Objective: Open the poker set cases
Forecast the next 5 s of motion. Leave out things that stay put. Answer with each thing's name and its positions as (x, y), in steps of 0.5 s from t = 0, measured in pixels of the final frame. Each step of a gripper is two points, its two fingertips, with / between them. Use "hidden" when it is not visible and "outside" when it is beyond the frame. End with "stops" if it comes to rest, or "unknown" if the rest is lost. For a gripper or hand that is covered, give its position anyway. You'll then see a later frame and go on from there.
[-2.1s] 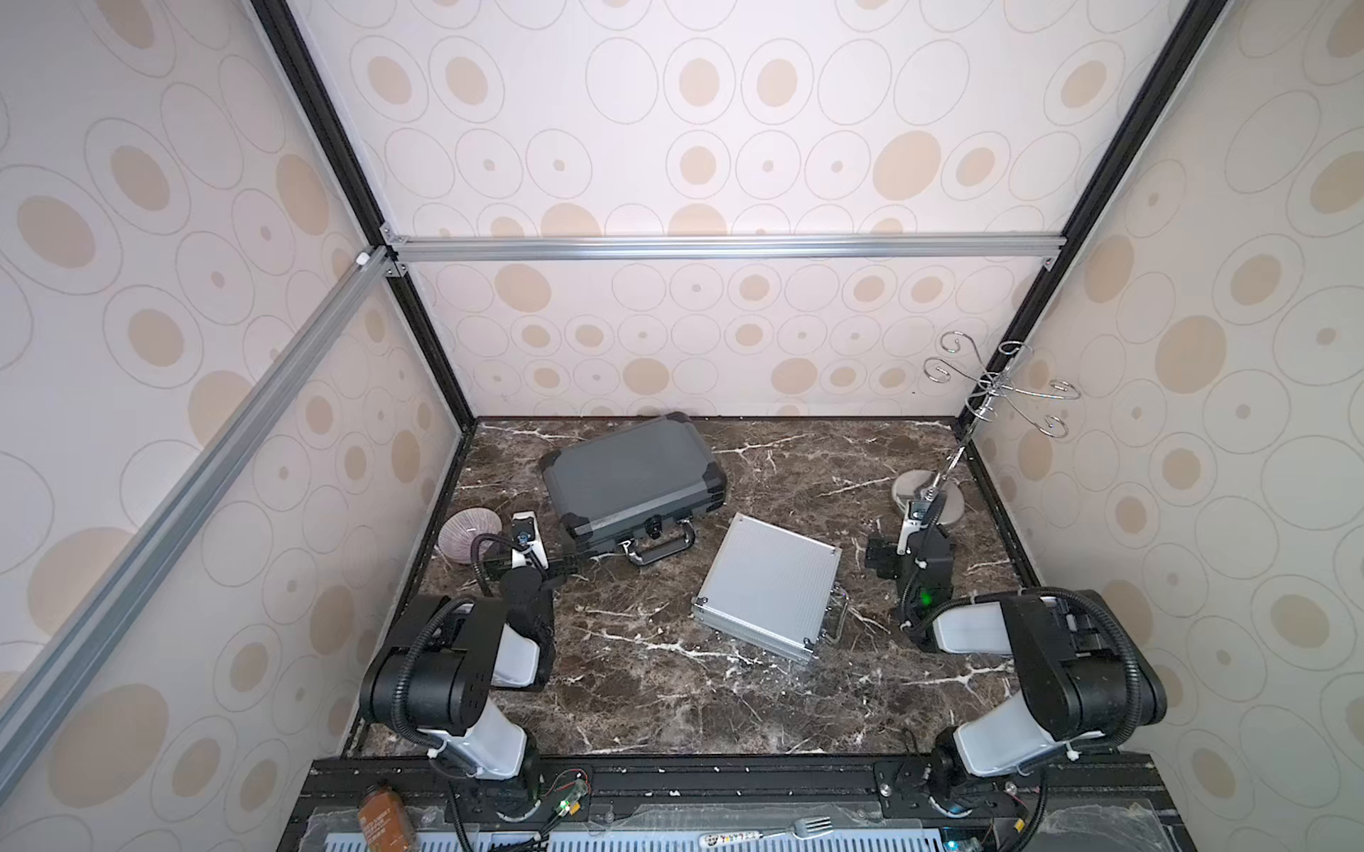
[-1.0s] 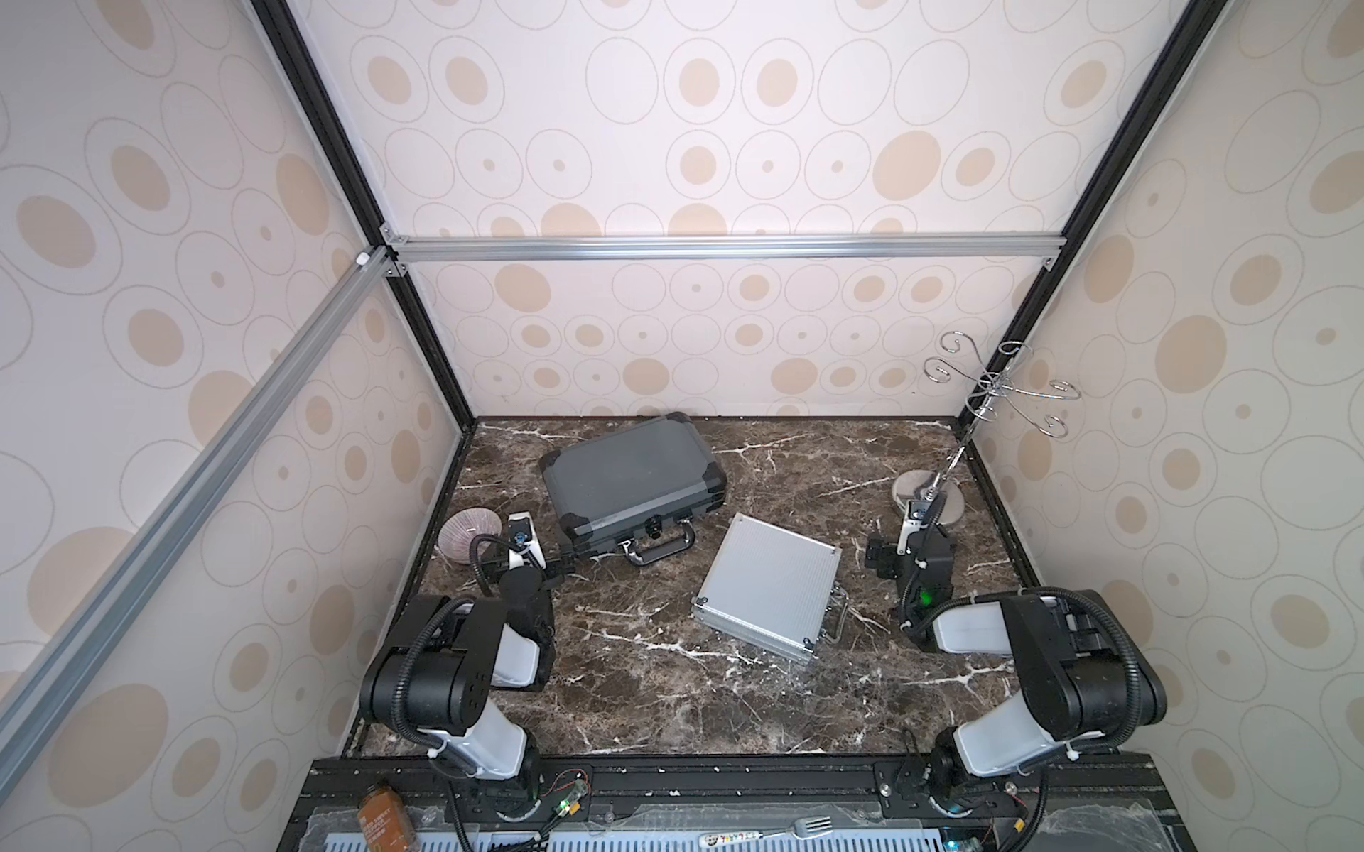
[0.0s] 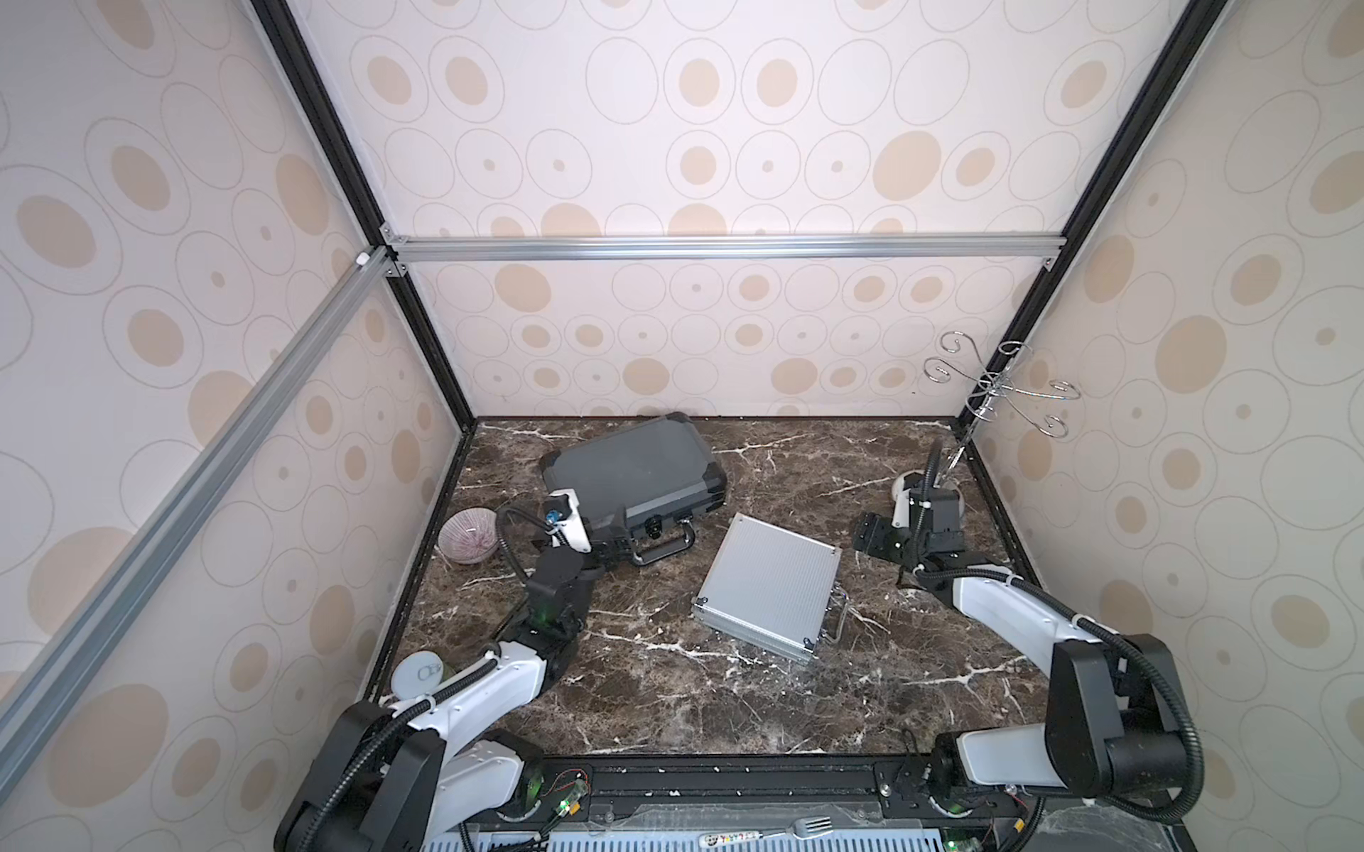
left gripper: (633, 541)/(624, 513) (703, 567)/(701, 535) (727, 571)/(737, 541) (746, 558)/(756, 529) (765, 545)/(775, 517) (782, 535)/(793, 507) (773, 554)/(779, 520) (767, 572)/(769, 534) (772, 586)/(772, 547) (768, 588)/(765, 550) (773, 597)/(765, 564)
right gripper: (852, 547)/(863, 515) (833, 556)/(850, 537) (823, 562)/(842, 547) (830, 560)/(850, 545) (836, 558)/(859, 543) (848, 556)/(870, 541) (852, 548)/(871, 528) (850, 538)/(870, 516) (830, 529)/(861, 512) stops

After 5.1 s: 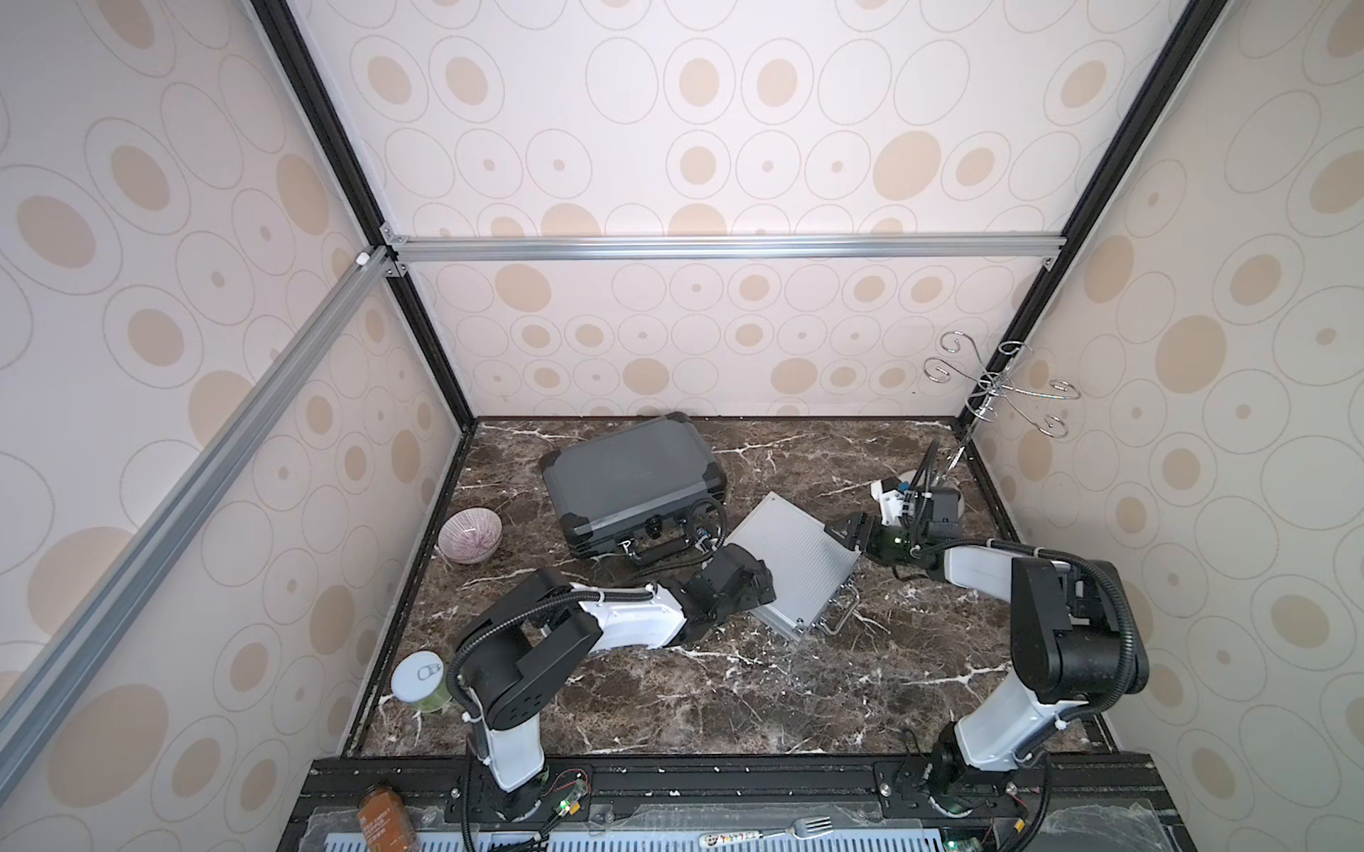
silver aluminium poker case: (784, 567) (803, 559) (825, 550) (827, 537) stops
left gripper: (774, 599)/(765, 567) (791, 587)/(783, 553) (810, 566)/(804, 532) (810, 537)/(806, 507) (799, 540)/(799, 507) (789, 552)/(792, 519) (787, 570)/(792, 538) (792, 570)/(798, 538) (795, 567)/(801, 535) (794, 565)/(800, 533) (784, 575)/(791, 545)
right gripper: (825, 528)/(857, 515) (838, 537)/(870, 524) (856, 544)/(881, 531) (860, 540)/(887, 529) (865, 557)/(891, 543) (860, 578)/(887, 563) (845, 590)/(875, 578) (837, 584)/(868, 575) stops

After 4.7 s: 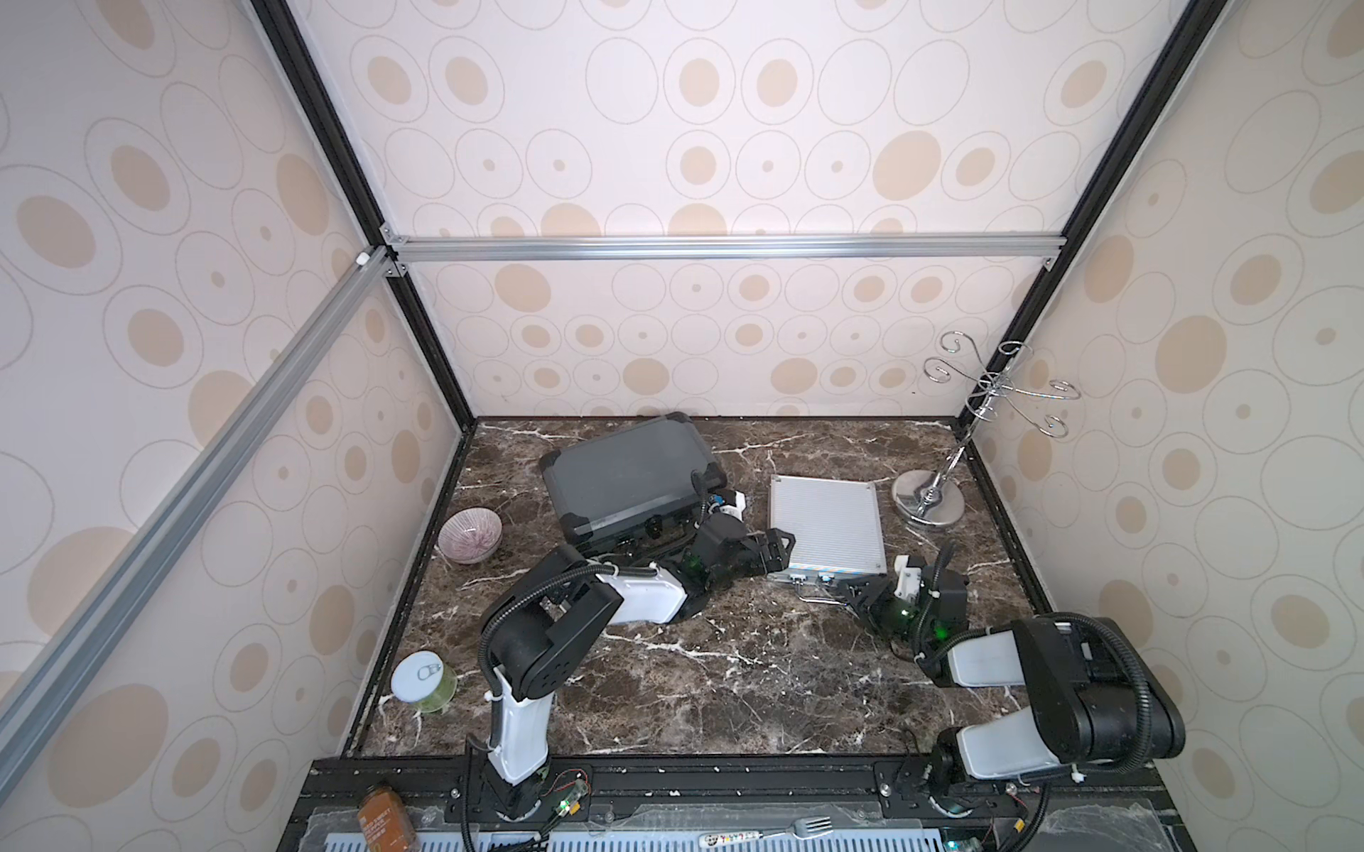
left gripper: (786, 567)/(793, 535) (782, 581)/(789, 554) (791, 590)/(801, 567) (787, 601)/(796, 576) (786, 597)/(793, 572) (790, 596)/(800, 573) (788, 599)/(801, 572) (784, 603)/(801, 571) (794, 595)/(807, 561) stops
right gripper: (825, 586)/(859, 579) (829, 588)/(859, 581) (827, 586)/(859, 579) (836, 580)/(866, 572) (838, 583)/(867, 571) (836, 584)/(867, 571) (831, 574)/(863, 566) (827, 562)/(859, 560) (834, 564)/(863, 553) (823, 541)/(857, 541) (819, 536)/(855, 539)

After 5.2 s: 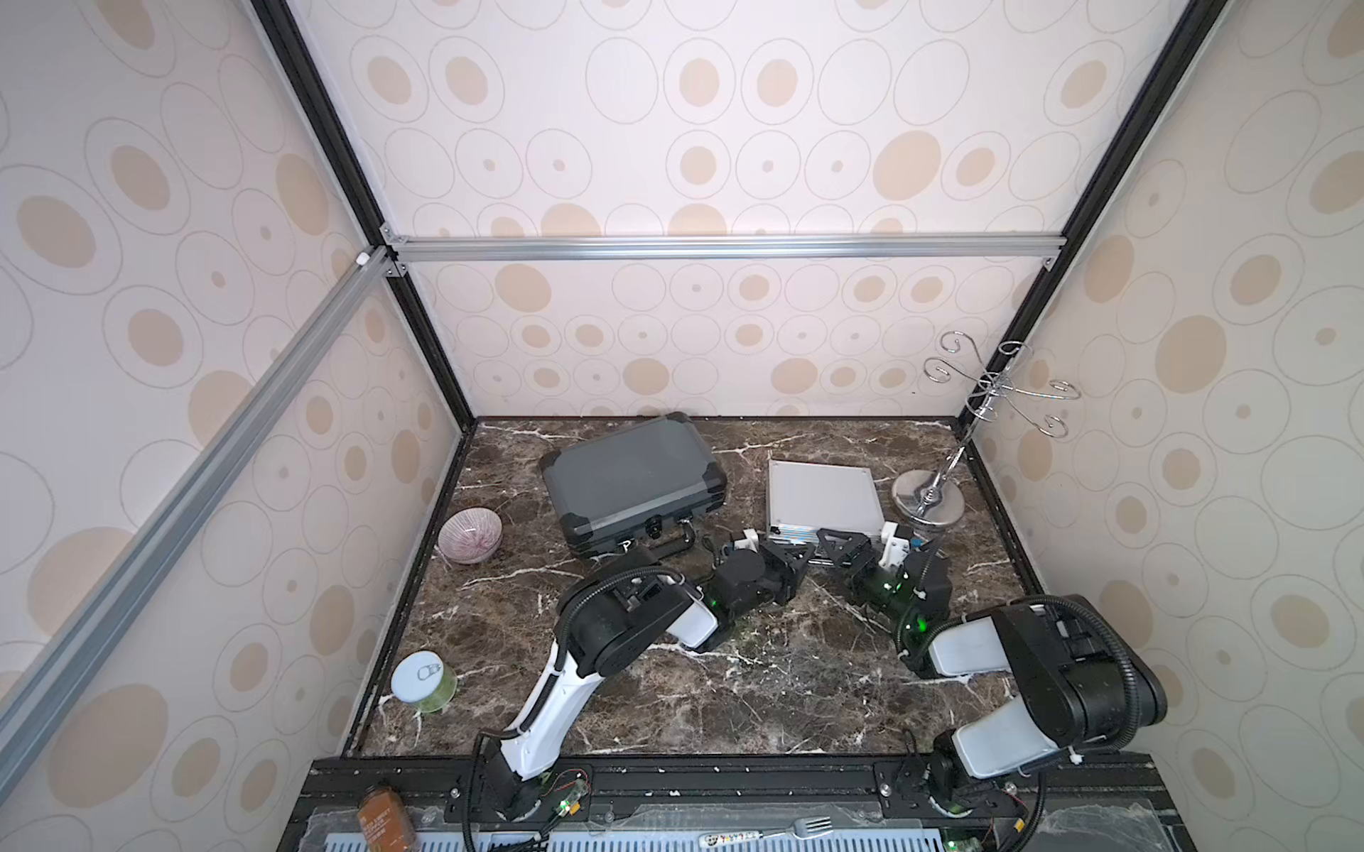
right gripper: (818, 535)/(855, 539) (818, 532)/(855, 537) (820, 527)/(856, 534) (824, 520)/(858, 530) (827, 517)/(861, 528) (829, 518)/(862, 528) (829, 535)/(861, 541) (838, 564)/(869, 557) (838, 584)/(865, 564) stops

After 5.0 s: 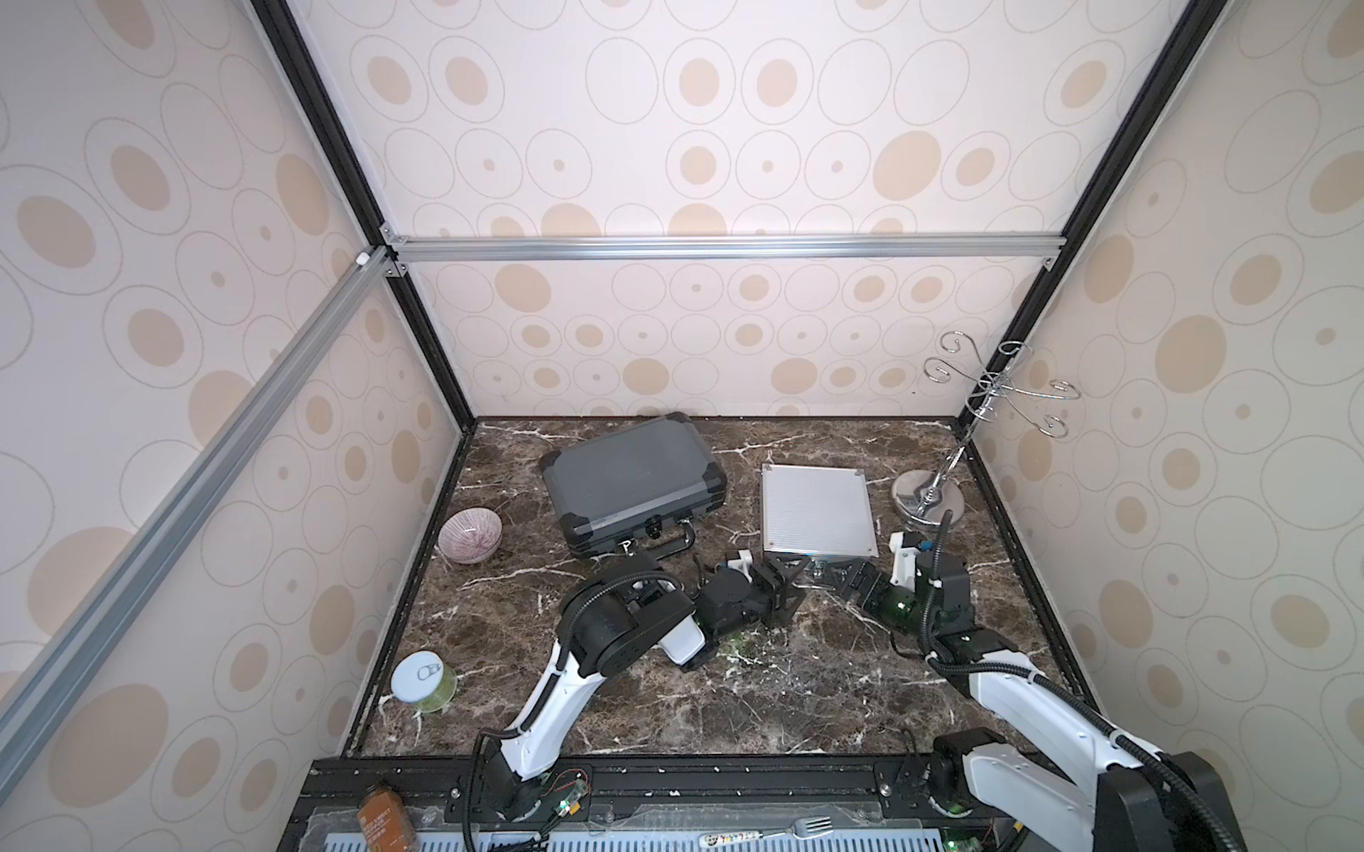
left gripper: (784, 616)/(804, 564) (776, 614)/(795, 564) (768, 591)/(786, 551) (770, 569)/(785, 539) (777, 556)/(787, 531) stops
right gripper: (842, 586)/(863, 564) (838, 586)/(861, 562) (822, 570)/(849, 556) (811, 559)/(842, 550) (806, 553)/(838, 544) (798, 550)/(832, 541) (792, 553)/(826, 543) (789, 562)/(820, 552) (786, 566)/(815, 557) stops

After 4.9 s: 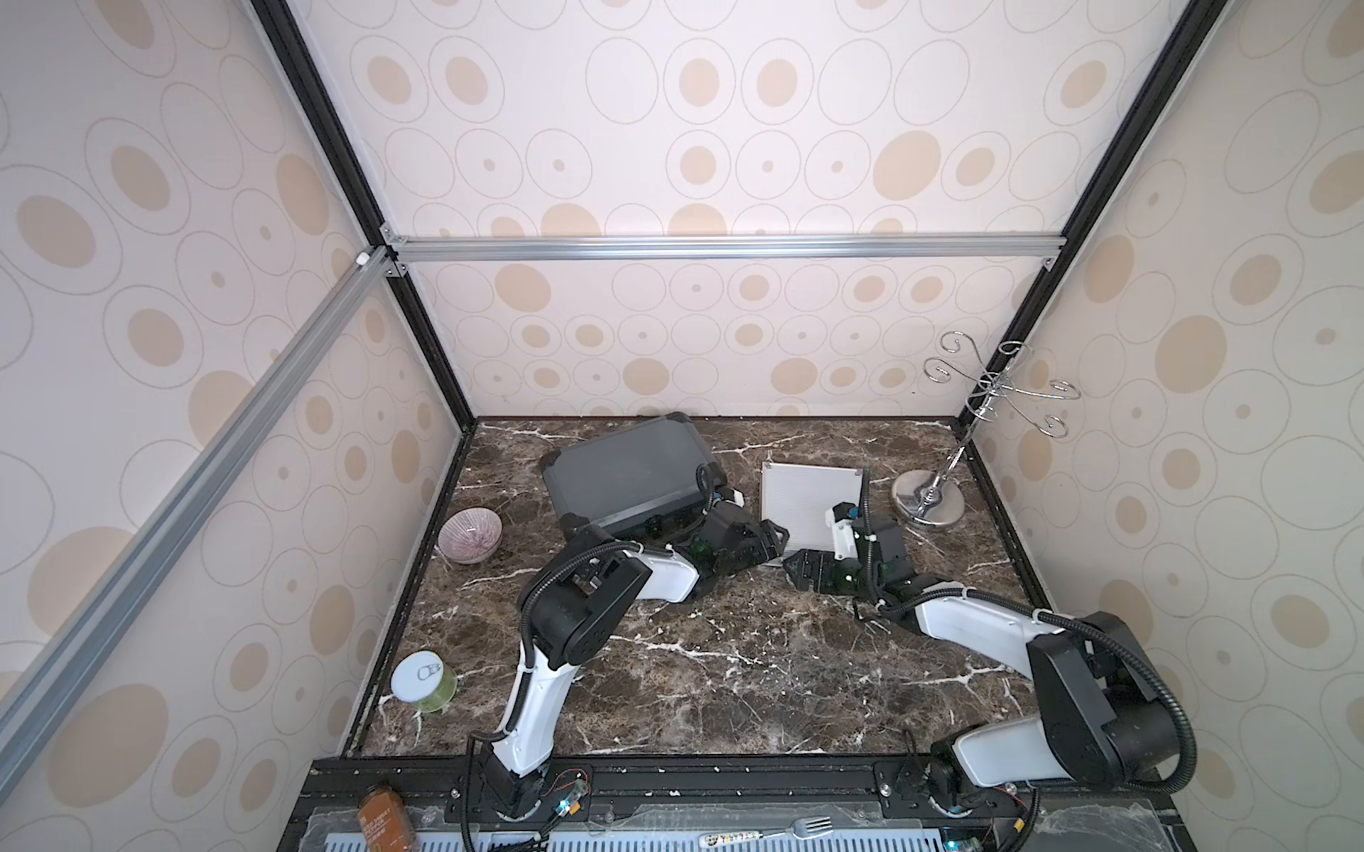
right gripper: (782, 562)/(808, 554) (784, 566)/(805, 556) (778, 570)/(800, 561) (780, 578)/(797, 565) (789, 591)/(795, 566) (815, 593)/(819, 559) (834, 586)/(843, 553) (837, 574)/(850, 545) (836, 559)/(852, 534) (836, 543)/(854, 523) (839, 537)/(859, 520)

